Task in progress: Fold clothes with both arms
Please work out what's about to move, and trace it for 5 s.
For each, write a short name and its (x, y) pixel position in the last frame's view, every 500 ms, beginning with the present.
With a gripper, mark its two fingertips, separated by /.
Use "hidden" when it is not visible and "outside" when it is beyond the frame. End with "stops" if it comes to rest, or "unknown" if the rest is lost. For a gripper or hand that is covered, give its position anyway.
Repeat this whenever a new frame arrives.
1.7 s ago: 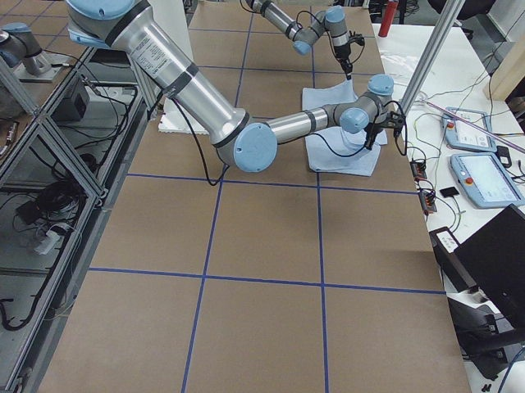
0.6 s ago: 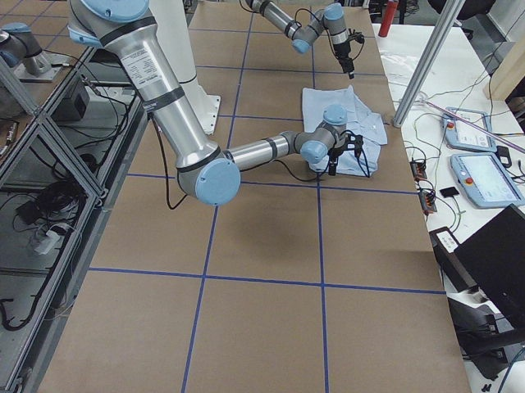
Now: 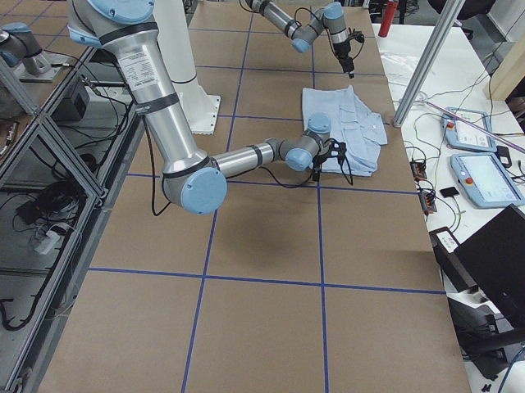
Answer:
light blue shirt: (342, 132) (342, 132) (342, 132) (336, 137) (328, 143) (289, 158) (262, 168) (256, 168) stops
robot's left gripper: (346, 73)/(351, 79) (346, 73)/(351, 79) (345, 73)/(351, 79) (346, 73)/(351, 79) (346, 73)/(351, 78) (345, 73)/(351, 77) (342, 71)/(348, 75) (341, 71)/(347, 75) (321, 85)/(325, 89) (300, 96)/(305, 99) (294, 99)/(298, 102)
robot's right gripper: (318, 163)/(316, 180) (316, 165)/(314, 178) (314, 171)/(314, 171) (306, 169)/(306, 169) (276, 176)/(276, 176) (223, 175)/(223, 175) (188, 159)/(188, 159) (190, 148)/(191, 160) (224, 136)/(226, 158) (253, 129)/(254, 153) (263, 125)/(264, 150)

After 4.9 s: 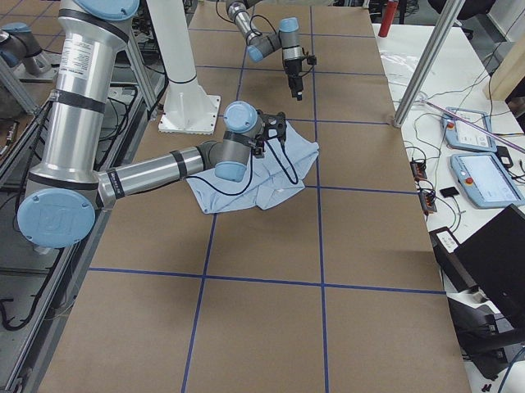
light blue shirt: (256, 168) (256, 168) (256, 168) (256, 168) (256, 168) (256, 168) (256, 168) (256, 168) (256, 168) (265, 159) (283, 145)
robot's left gripper: (295, 98)/(299, 101) (288, 101)/(293, 104) (281, 103)/(286, 107) (274, 110)/(278, 116) (276, 115)/(280, 121) (277, 117)/(282, 124) (278, 119)/(281, 125) (278, 120)/(281, 125) (279, 123)/(280, 124) (294, 115)/(294, 115) (324, 97)/(324, 97)
robot's right gripper: (262, 125)/(263, 150) (268, 126)/(269, 151) (272, 124)/(273, 150) (273, 124)/(274, 150) (274, 124)/(275, 149) stops

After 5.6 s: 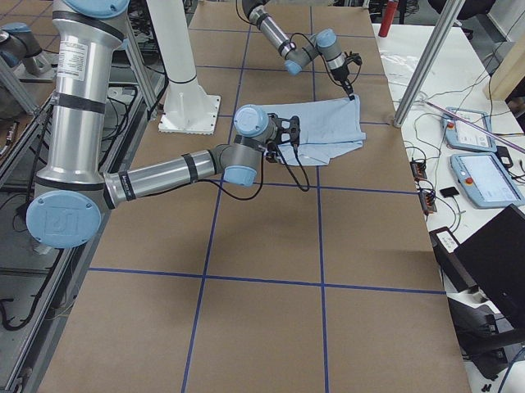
robot's left gripper: (352, 100)/(352, 100) (356, 101)/(357, 102) (355, 96)/(360, 101) (347, 86)/(352, 92) (332, 73)/(335, 79) (321, 59)/(323, 65) stops
robot's right gripper: (277, 129)/(277, 154) (279, 130)/(279, 155) (281, 131)/(280, 156) (287, 127)/(286, 151) (288, 125)/(287, 146) (280, 116)/(281, 133) (268, 118)/(270, 131) (261, 129)/(266, 140) (259, 132)/(264, 143) stops

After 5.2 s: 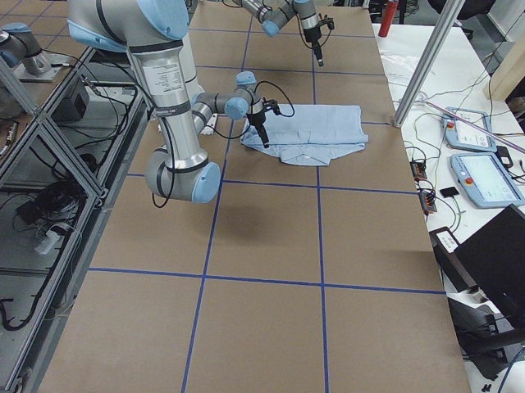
robot's left gripper: (319, 61)/(321, 67) (318, 63)/(320, 69) (317, 63)/(319, 69) (317, 64)/(319, 70) (318, 66)/(320, 71) (318, 66)/(320, 72) (319, 67)/(320, 72) (319, 67)/(320, 72) (319, 68)/(321, 73) (319, 69)/(321, 74) (308, 74)/(309, 78)
robot's right gripper: (261, 137)/(267, 147) (263, 149)/(269, 159) (263, 163)/(269, 173) (279, 138)/(285, 150) (290, 132)/(298, 142) (293, 137)/(301, 147) (292, 140)/(299, 149) (292, 143)/(300, 152) (300, 160)/(310, 170) (309, 168)/(320, 179) (308, 153)/(318, 166)

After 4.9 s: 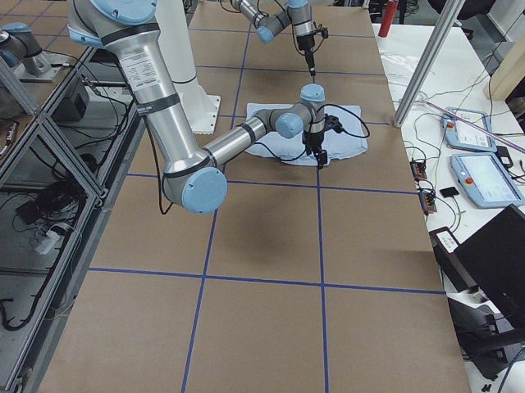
robot's left gripper: (312, 73)/(314, 77) (283, 83)/(285, 87) (256, 95)/(259, 101) (252, 99)/(254, 106) (250, 102)/(252, 108) (251, 103)/(253, 109) stops
robot's right gripper: (309, 156)/(320, 169) (300, 140)/(308, 155) (287, 127)/(290, 144) (282, 123)/(284, 141) stops

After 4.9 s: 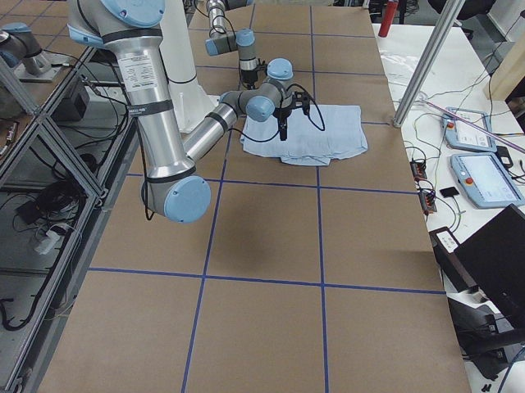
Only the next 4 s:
robot's right gripper: (282, 122)/(283, 140) (274, 116)/(270, 132) (259, 117)/(249, 131) (256, 126)/(243, 138) (253, 130)/(241, 141) (252, 133)/(240, 144) (251, 136)/(242, 144) (249, 138)/(244, 143) (247, 139)/(246, 139)

